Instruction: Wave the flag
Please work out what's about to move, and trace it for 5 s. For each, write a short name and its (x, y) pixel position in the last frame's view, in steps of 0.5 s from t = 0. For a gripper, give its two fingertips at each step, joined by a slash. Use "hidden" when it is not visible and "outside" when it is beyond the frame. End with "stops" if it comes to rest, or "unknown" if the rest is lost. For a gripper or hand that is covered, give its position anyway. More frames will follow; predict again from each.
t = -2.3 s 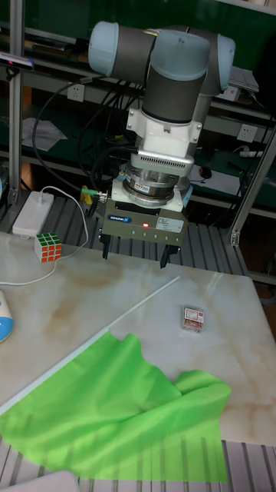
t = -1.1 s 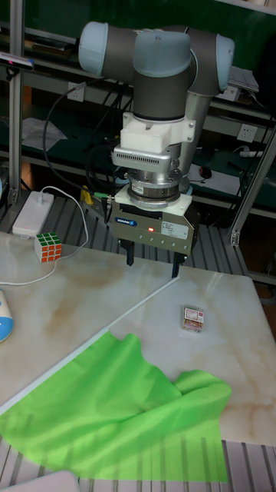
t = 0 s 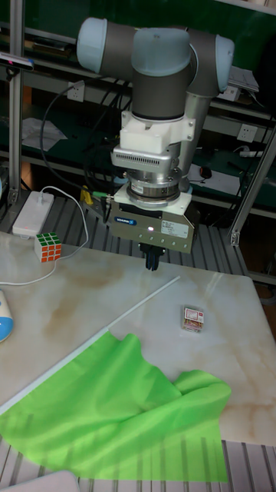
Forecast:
black two-finger gripper: (149, 269)/(154, 270) (144, 265)/(150, 266) (145, 254)/(154, 256) (147, 241)/(159, 245) (142, 232)/(161, 238) (137, 226)/(162, 235) (139, 223)/(166, 234) (141, 219)/(171, 233) (143, 221)/(170, 233) (146, 224)/(167, 233) (146, 227)/(167, 237)

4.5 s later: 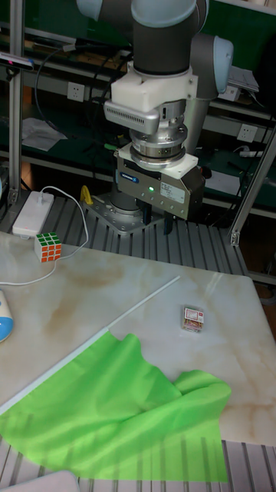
black two-finger gripper: (146, 224)/(167, 233) (146, 227)/(167, 237) (143, 231)/(166, 240) (141, 234)/(167, 242) (140, 235)/(173, 245) (139, 238)/(172, 249) (138, 241)/(171, 252) (137, 244)/(169, 256) (132, 266)/(163, 277) (126, 288)/(158, 298) (125, 295)/(156, 305)

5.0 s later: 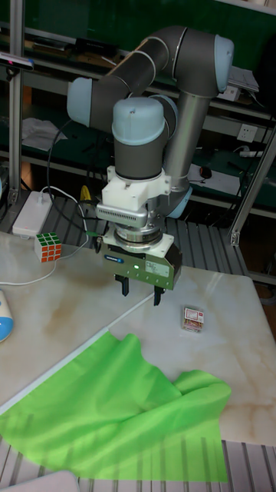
black two-finger gripper: (125, 295)/(156, 305) (126, 292)/(157, 301) (126, 290)/(157, 299) (126, 290)/(156, 300) (125, 290)/(155, 300) (124, 293)/(153, 303) (121, 301)/(149, 311) (117, 308)/(145, 319) (117, 313)/(143, 325) (117, 316)/(141, 329) (115, 317)/(135, 329)

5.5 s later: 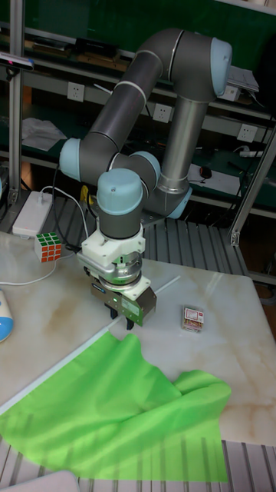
green flag with white pole: (120, 414) (120, 414) (120, 414) (120, 415) (120, 416) (121, 415) (123, 414) (126, 413) (128, 412) (129, 412) (130, 411)
black two-finger gripper: (113, 318)/(129, 329) (115, 319)/(126, 327) (115, 319)/(122, 324) (112, 317)/(119, 322) (110, 315)/(115, 319) (111, 311)/(116, 314) (116, 302)/(121, 305) (122, 294)/(127, 297) (125, 288)/(130, 291) (127, 287)/(132, 289) (128, 285)/(133, 287)

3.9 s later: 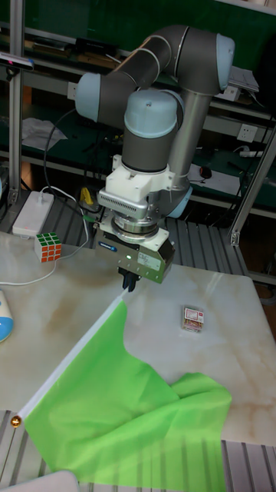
green flag with white pole: (128, 412) (129, 412) (130, 412) (131, 411) (135, 412) (136, 413) (136, 413) (136, 406) (134, 394) (126, 374) (118, 354)
black two-finger gripper: (125, 289)/(130, 291) (126, 287)/(131, 290) (128, 285)/(133, 288) (129, 284)/(134, 286) (129, 282)/(134, 284) (129, 283)/(134, 285) (129, 284)/(135, 286) (127, 271)/(133, 273) (126, 252)/(132, 254) (131, 222)/(137, 224) (136, 193)/(142, 195)

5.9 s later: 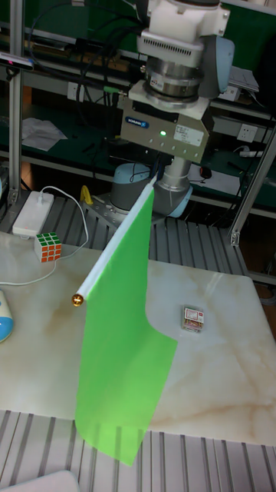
green flag with white pole: (123, 338) (136, 342) (149, 346) (157, 349) (148, 346) (141, 343) (129, 340) (118, 337) (104, 353) (90, 370) (79, 383)
black two-finger gripper: (153, 178)/(159, 180) (161, 185)/(167, 186) (168, 191)/(175, 192) (171, 196)/(178, 197) (154, 195)/(161, 196) (140, 194)/(147, 195) (151, 198)/(157, 200) (161, 202)/(167, 204) (156, 203)/(164, 206) (151, 204)/(161, 207) (146, 205)/(159, 209)

